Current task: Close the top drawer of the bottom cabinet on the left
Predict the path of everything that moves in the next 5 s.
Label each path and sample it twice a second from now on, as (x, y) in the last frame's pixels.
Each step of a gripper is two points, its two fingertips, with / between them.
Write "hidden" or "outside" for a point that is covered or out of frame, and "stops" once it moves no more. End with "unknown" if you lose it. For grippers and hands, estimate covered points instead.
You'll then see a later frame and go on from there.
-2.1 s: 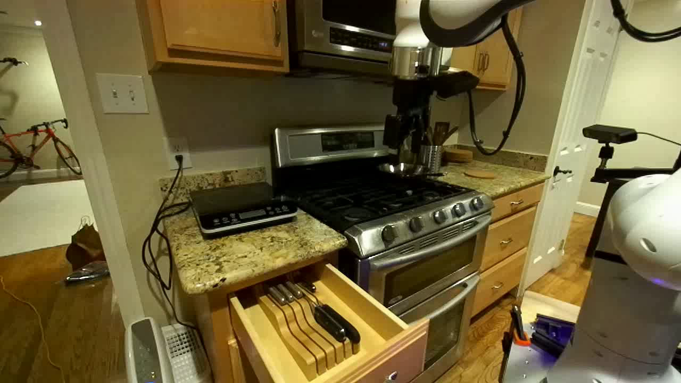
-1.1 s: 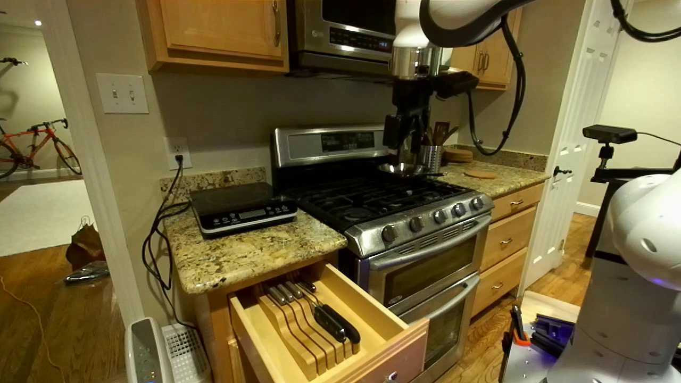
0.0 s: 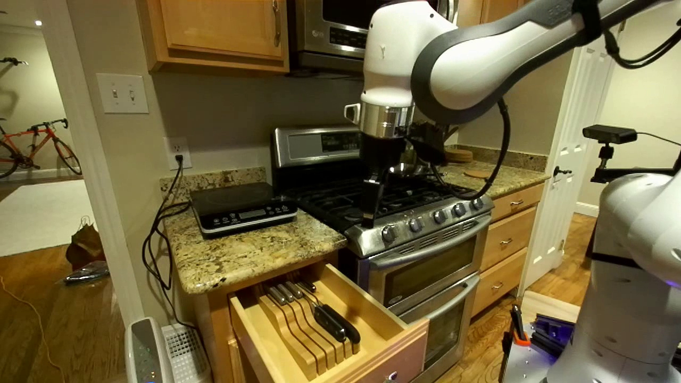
wooden drawer with knife block: (326, 330) (326, 330) (326, 330) (326, 330) (326, 330) (326, 330) (325, 330) (323, 329) (317, 326) (303, 319) (295, 313)
gray towel: hidden hidden hidden hidden hidden hidden hidden hidden (364, 378) (335, 366) (319, 355)
gripper: (375, 201)/(367, 223) (372, 210)/(368, 234) (364, 225)/(363, 254) (347, 285)/(354, 324) (341, 307)/(353, 350) (340, 313)/(356, 356) (335, 346)/outside (321, 344)/outside (310, 326)/(329, 364) (294, 307)/(308, 340) (284, 299)/(296, 330)

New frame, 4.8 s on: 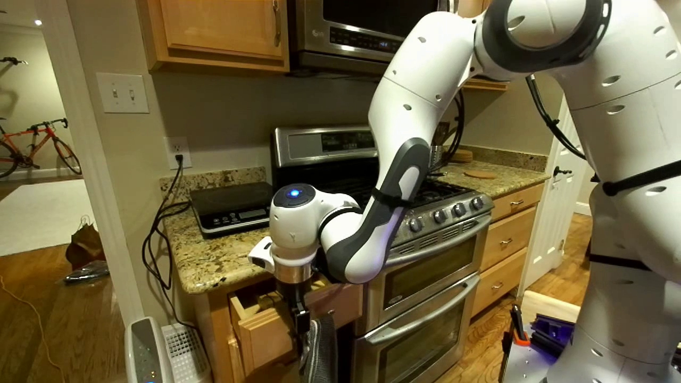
wooden drawer with knife block: (295, 313) (295, 313) (296, 314) (296, 314) (296, 314) (296, 314) (293, 311) (288, 307) stops
gray towel: (319, 354) (319, 355) (319, 356) (318, 356) (317, 356) (318, 356) (314, 353) (307, 349) stops
gripper: (288, 300)/(299, 331) (280, 297)/(295, 329) (290, 291)/(314, 330) (330, 334)/(343, 360) (337, 339)/(338, 343) (319, 326)/(318, 328) (306, 313)/(305, 314) (293, 299)/(292, 300) (292, 308)/(291, 310) (304, 327)/(302, 345) (322, 342)/(322, 345)

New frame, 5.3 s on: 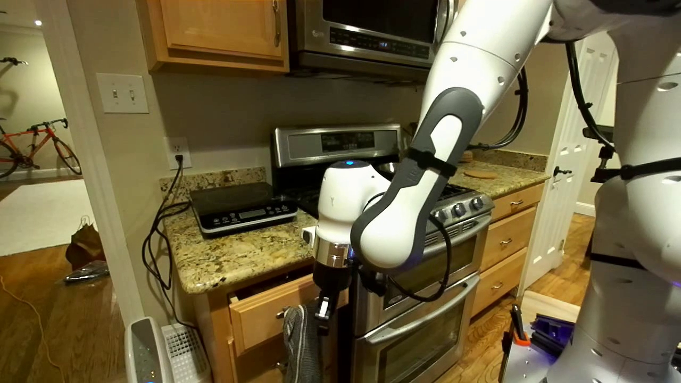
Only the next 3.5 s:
gripper: (324, 331)/(323, 332) (315, 323)/(313, 329) (315, 319)/(310, 331) (310, 303)/(298, 315) (296, 299)/(291, 304) (289, 288)/(273, 298) (289, 293)/(262, 312) (305, 302)/(280, 323)

